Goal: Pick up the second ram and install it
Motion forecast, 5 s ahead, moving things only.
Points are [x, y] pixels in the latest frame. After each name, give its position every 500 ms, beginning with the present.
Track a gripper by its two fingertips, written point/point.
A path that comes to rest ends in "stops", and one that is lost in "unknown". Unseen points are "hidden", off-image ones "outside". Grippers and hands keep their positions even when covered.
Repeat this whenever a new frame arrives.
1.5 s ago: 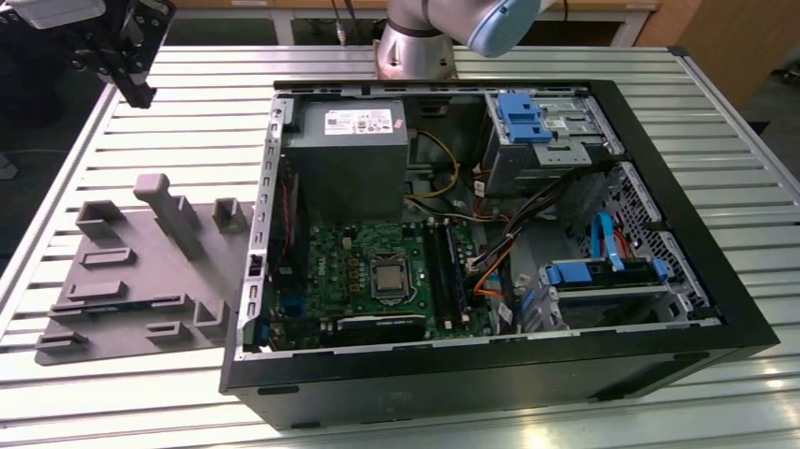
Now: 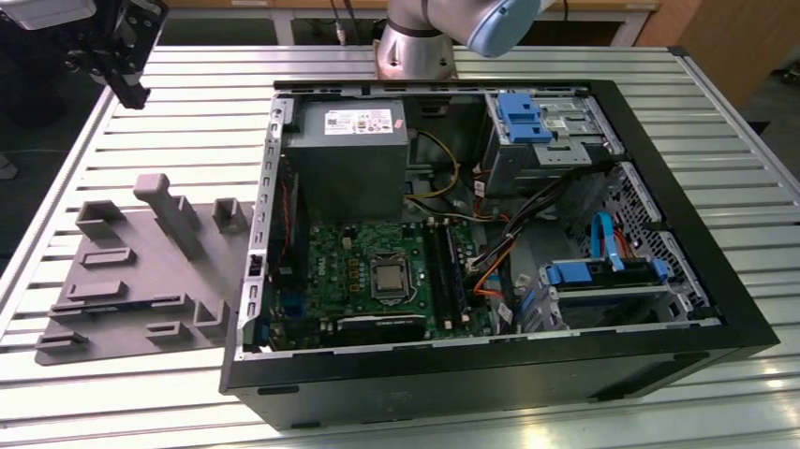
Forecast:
gripper: [138, 109]/[137, 109] [136, 110]/[136, 110] [135, 110]/[134, 110] [133, 111]/[132, 111] [131, 111]/[130, 111] [128, 112]/[128, 112] [126, 113]/[125, 113] [123, 113]/[122, 113] [120, 114]/[119, 114] stops

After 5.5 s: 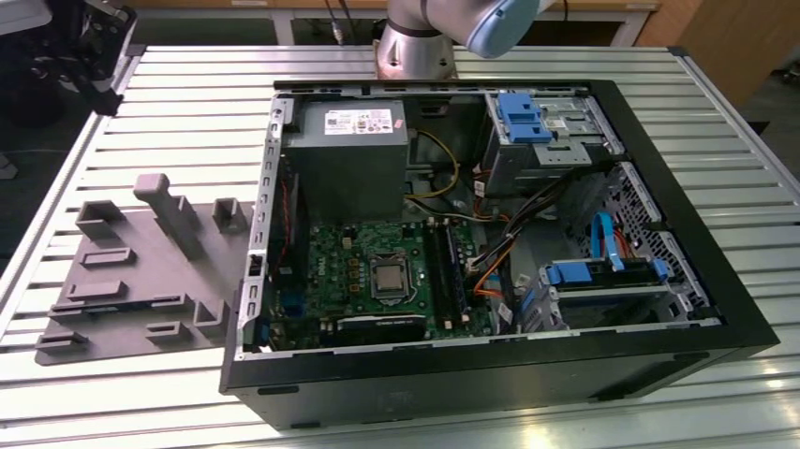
gripper: [110, 115]/[109, 115] [105, 116]/[104, 116] [100, 117]/[100, 117] [96, 117]/[95, 117] [92, 118]/[91, 118] [88, 119]/[87, 119] [84, 119]/[84, 119] [81, 120]/[80, 120] [78, 121]/[77, 121] [75, 122]/[74, 122] [72, 125]/[72, 125]

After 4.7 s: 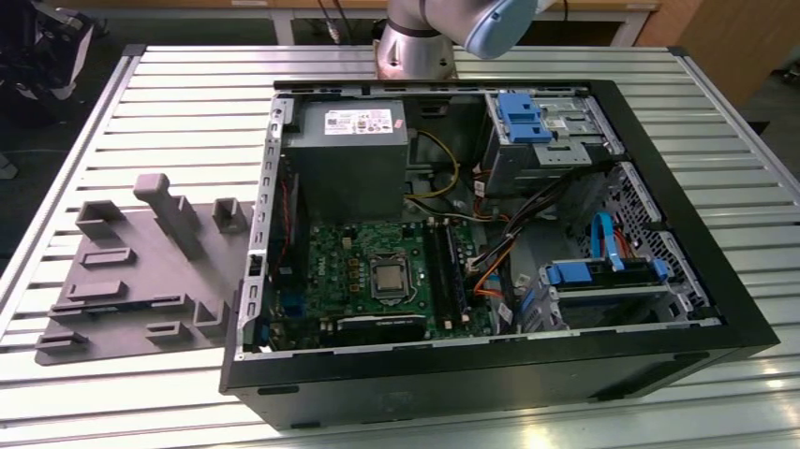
gripper: [74, 123]/[73, 123] [72, 126]/[71, 126] [71, 131]/[70, 131] [70, 134]/[69, 134] [68, 136]/[68, 136] [66, 139]/[66, 139] [64, 141]/[63, 141] [61, 143]/[60, 143] [58, 144]/[57, 144] [54, 146]/[54, 146] [51, 148]/[50, 148]

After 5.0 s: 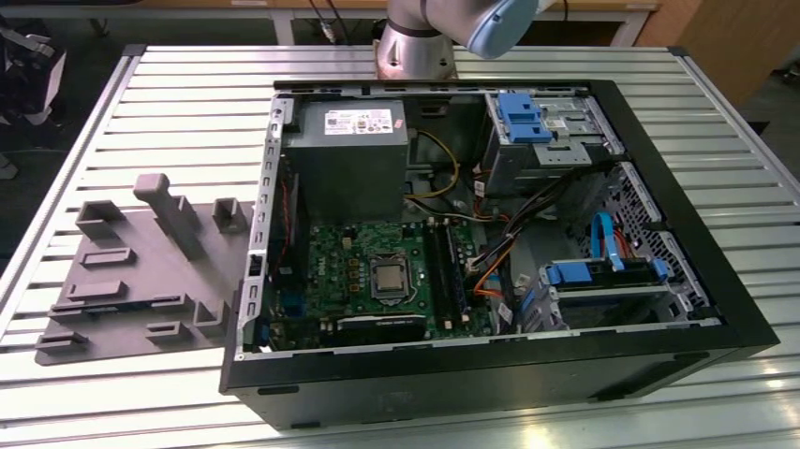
gripper: [51, 148]/[50, 148] [47, 149]/[46, 149] [43, 151]/[42, 151] [38, 153]/[38, 153] [34, 155]/[33, 155] [30, 157]/[29, 157] [25, 159]/[24, 159] [20, 161]/[19, 161] [15, 163]/[15, 163] [11, 165]/[10, 165] [7, 167]/[6, 167]

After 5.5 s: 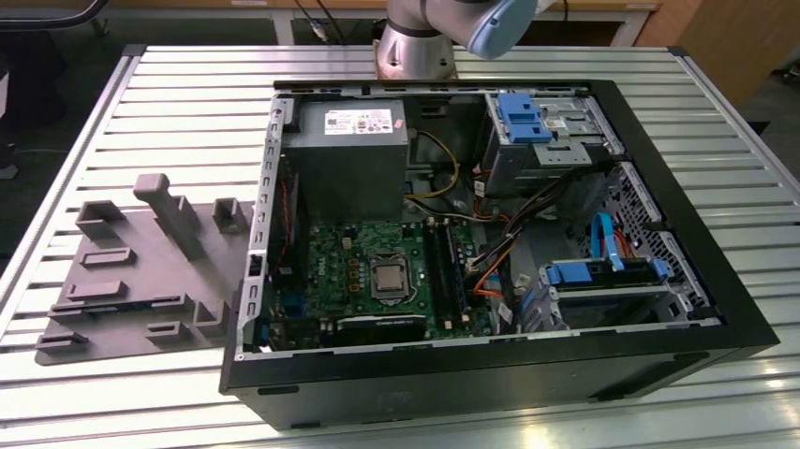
gripper: [3, 169]/[2, 169] outside outside outside [0, 178]/outside [1, 180]/[1, 180] [3, 182]/[2, 182] [5, 184]/[4, 184] stops

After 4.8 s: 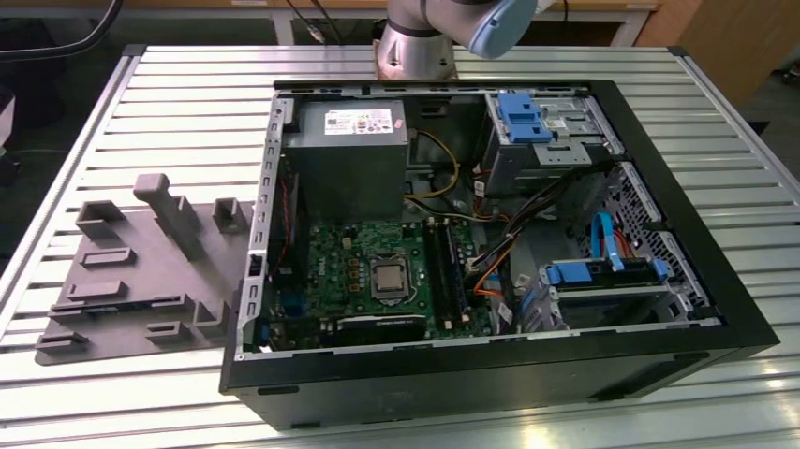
gripper: [9, 187]/[8, 187] [10, 188]/[9, 188] [11, 190]/[11, 190] [13, 192]/[12, 192] [14, 194]/[13, 194] [15, 195]/[14, 195] [16, 197]/[15, 197] [17, 199]/[17, 199] [18, 200]/[18, 200] stops

